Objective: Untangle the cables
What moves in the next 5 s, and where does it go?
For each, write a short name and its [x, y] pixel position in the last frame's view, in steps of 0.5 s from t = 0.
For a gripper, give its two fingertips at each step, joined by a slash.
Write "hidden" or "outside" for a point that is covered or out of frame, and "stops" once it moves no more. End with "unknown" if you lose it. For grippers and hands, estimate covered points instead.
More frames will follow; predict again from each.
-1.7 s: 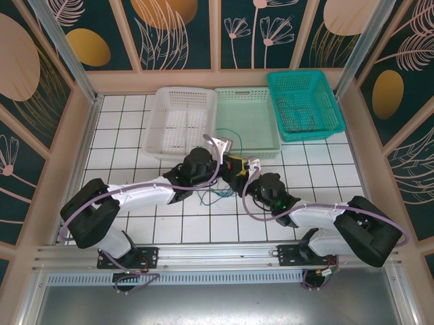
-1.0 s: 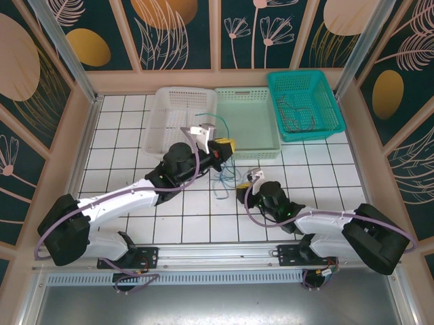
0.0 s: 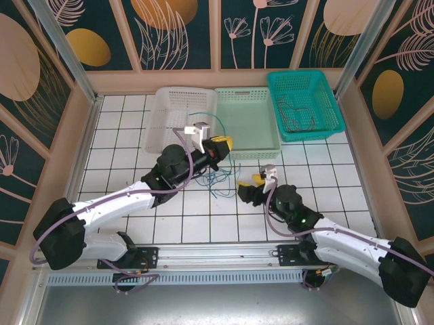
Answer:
teal green cable: [221, 150] [222, 150] [224, 150] [224, 150] [224, 151] [224, 153] [226, 154] [229, 155] [232, 156] [235, 157] [238, 156]
dark green cable: [216, 177] [216, 177] [218, 177] [219, 178] [220, 179] [221, 179] [223, 180] [224, 181] [224, 177] [225, 173] [226, 170]
dark blue cable: [214, 178] [215, 178] [216, 178] [218, 179] [219, 180] [220, 181] [221, 183] stops
light blue cable: [218, 176] [219, 176] [220, 176] [221, 177] [222, 178] [223, 179] stops
robot's left gripper: [231, 139]/[231, 139] [232, 140]/[232, 140] [235, 138]/[235, 138] [236, 137]/[236, 137] [236, 141]/[236, 141] [233, 141]/[233, 141] [235, 142]/[235, 143] [241, 146]/[241, 146] [242, 149]/[243, 149] [235, 148]/[244, 152] [220, 154]/[232, 157]
robot's right gripper: [239, 182]/[252, 176] [235, 185]/[244, 182] [227, 185]/[237, 182] [225, 180]/[233, 178] [231, 177]/[232, 177] [234, 184]/[243, 181] [239, 180]/[251, 174] [231, 171]/[244, 164] [234, 166]/[241, 162] [237, 162]/[238, 162] [239, 161]/[239, 161]

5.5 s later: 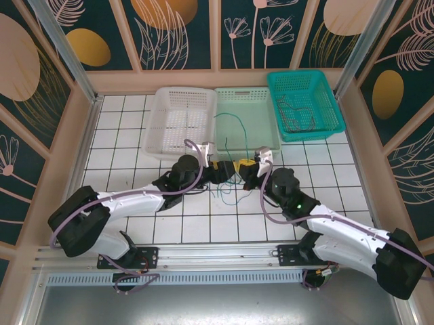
teal green cable: [239, 157] [242, 158] [242, 159] [246, 163] [255, 167] [259, 169] [256, 168] [253, 167] [248, 152] [238, 142] [231, 137]
dark green cable: [227, 169] [229, 169] [233, 160] [218, 153] [197, 146] [185, 137] [182, 120] [178, 106] [195, 139] stops
robot's left gripper: [226, 164]/[236, 164] [233, 162]/[239, 162] [238, 160]/[238, 160] [216, 153]/[217, 153] [196, 148]/[196, 148] [185, 148]/[185, 148] [182, 129]/[183, 129] [179, 110]/[179, 110] [180, 122]/[191, 122] [185, 122]/[203, 125] [215, 144]/[222, 154]
robot's right gripper: [240, 161]/[240, 161] [242, 163]/[242, 163] [243, 164]/[243, 164] [251, 171]/[251, 171] [260, 180]/[260, 180] [263, 182]/[263, 182] [259, 181]/[259, 181] [254, 180]/[254, 180] [251, 167]/[252, 167] [244, 156]/[244, 156] [235, 153]/[235, 153]

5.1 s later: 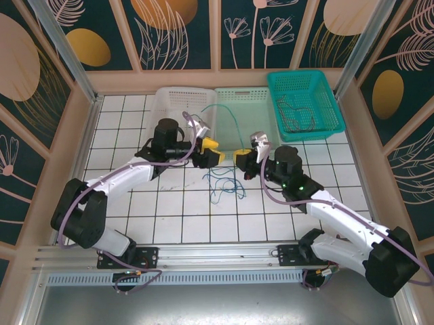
teal green cable: [230, 137] [229, 137] [241, 133] [229, 120] [216, 106] [203, 105] [196, 126] [197, 135] stops
robot's left gripper: [218, 145]/[224, 156] [223, 151]/[223, 151] [206, 141]/[206, 141] [192, 143]/[192, 143] [176, 146]/[183, 144] [142, 156]/[157, 150] [144, 160]/[161, 153] [152, 162]/[170, 155] [193, 167]/[205, 170] [217, 194]/[227, 201] [220, 192]/[220, 192]
robot's right gripper: [234, 153]/[234, 153] [234, 153]/[234, 153] [246, 149]/[246, 149] [242, 138]/[242, 138] [224, 113]/[224, 113] [200, 117]/[201, 117] [194, 126]/[200, 126] [194, 121]/[205, 120] [242, 149]/[253, 148] [249, 146]/[260, 146] [251, 146]/[262, 146]

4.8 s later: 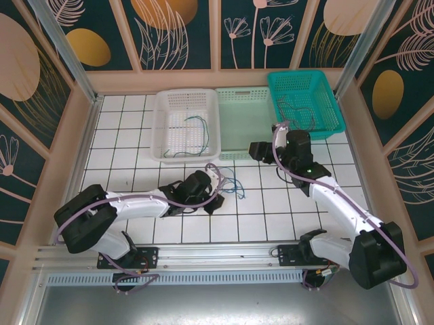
light blue cable: [222, 179] [224, 176] [224, 175] [226, 174] [228, 173] [238, 169] [247, 167] [249, 167] [250, 167] stops
robot's left gripper: [221, 198]/[223, 199] [221, 180]/[222, 180] [222, 176]/[223, 176] [224, 172]/[224, 172] [224, 170]/[225, 171] [219, 168]/[219, 168] [208, 169]/[210, 170] [215, 172]/[216, 173] [221, 178]/[227, 182] [215, 173]/[225, 178] [207, 169]/[218, 172]
robot's right gripper: [250, 145]/[262, 145] [247, 154]/[257, 153] [242, 170]/[252, 169] [236, 174]/[245, 171] [236, 178]/[240, 177] [252, 170]/[252, 170] [263, 165]/[265, 165] [262, 164]/[274, 166] [262, 167]/[275, 169] [245, 190]/[254, 189] [238, 197]/[248, 194]

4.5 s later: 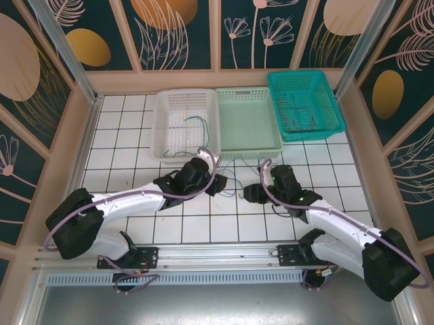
dark blue cable: [229, 183] [229, 183] [229, 183] [230, 176] [230, 170] [228, 171] [226, 171] [227, 166] [231, 163] [241, 162] [241, 162]
robot's left gripper: [215, 173]/[225, 178] [207, 169]/[218, 172] [208, 169]/[219, 172] [208, 169]/[219, 173] [207, 170]/[218, 173] [212, 168]/[222, 172] [218, 168]/[228, 173] [225, 176]/[230, 178] [223, 178]/[228, 181] [218, 177]/[224, 179] [229, 175]/[237, 179]
robot's right gripper: [244, 190]/[253, 189] [238, 197]/[248, 194] [234, 199]/[244, 195] [239, 193]/[239, 193] [241, 183]/[241, 183] [239, 185]/[239, 185] [233, 183]/[234, 183] [233, 168]/[233, 168] [240, 164]/[240, 164] [256, 166]/[256, 166] [253, 166]/[253, 166]

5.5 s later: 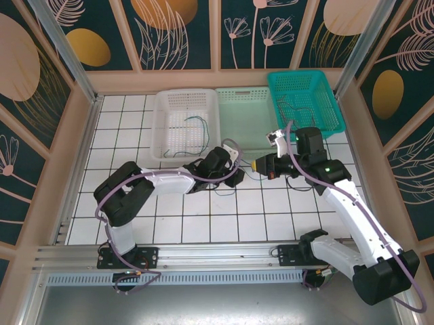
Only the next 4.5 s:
dark blue cable: [241, 162] [250, 160] [256, 150] [262, 137] [260, 136] stops
robot's left gripper: [239, 172]/[243, 174] [231, 176]/[232, 176] [224, 175]/[225, 175] [227, 175]/[228, 175] [229, 175]/[229, 175] [229, 173]/[229, 173] [231, 168]/[231, 168] [233, 170]/[233, 170] stops
robot's right gripper: [252, 164]/[253, 164] [261, 158]/[261, 158] [278, 150]/[279, 150] [268, 137]/[269, 137] [257, 126]/[263, 127] [261, 134]/[273, 135] [257, 155]/[267, 157] [249, 159]/[258, 160] [239, 162]/[247, 165] [232, 163]/[239, 168]

